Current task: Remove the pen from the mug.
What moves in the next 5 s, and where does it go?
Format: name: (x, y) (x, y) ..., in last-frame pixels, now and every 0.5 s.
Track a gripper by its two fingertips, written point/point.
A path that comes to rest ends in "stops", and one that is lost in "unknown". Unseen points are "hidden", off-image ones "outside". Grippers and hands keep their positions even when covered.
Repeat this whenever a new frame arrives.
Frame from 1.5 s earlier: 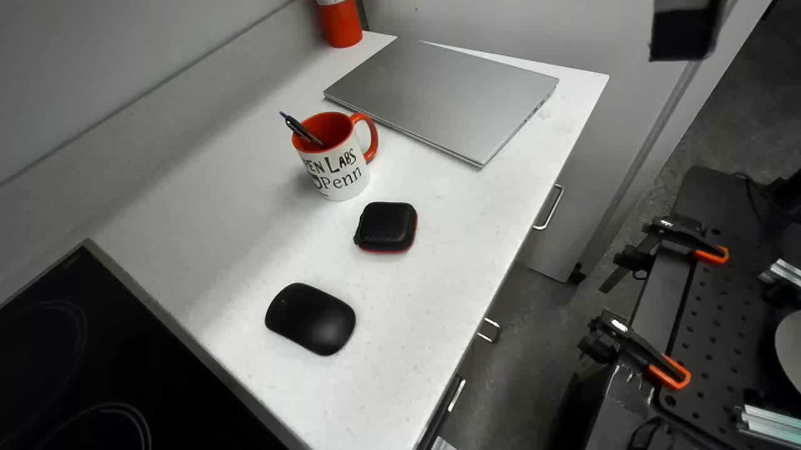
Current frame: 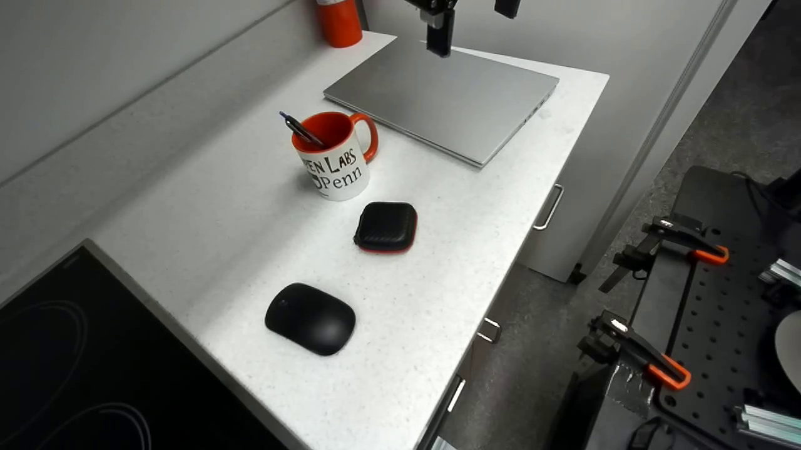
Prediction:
black pen: (315, 143) (315, 143) (315, 143) (315, 143) (315, 143) (315, 143) (315, 143) (315, 143) (315, 143) (312, 143) (298, 112)
black robot gripper: (438, 54)/(506, 15) (404, 67)/(464, 31) (369, 81)/(422, 48) (323, 104)/(373, 69) (323, 106)/(372, 71) (303, 117)/(351, 82) (283, 128)/(331, 93) (265, 139)/(311, 105) (273, 133)/(297, 116) (278, 122)/(289, 113) (259, 78)/(267, 71)

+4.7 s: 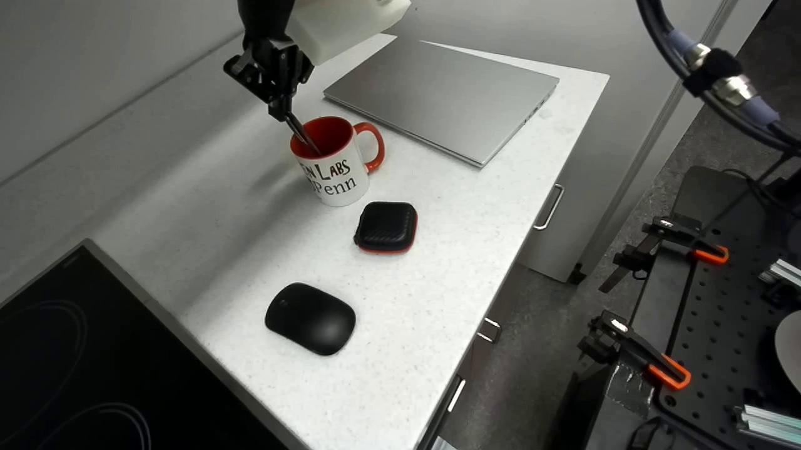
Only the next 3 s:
black pen: (312, 144) (295, 96) (335, 50) (403, 108) (438, 153) (440, 170) (446, 171)
black robot gripper: (279, 119)/(287, 112) (254, 58)/(261, 52) (290, 11)/(298, 5) (360, 80)/(367, 73) (396, 130)/(404, 124) (394, 147)/(407, 136) (384, 148)/(412, 126)

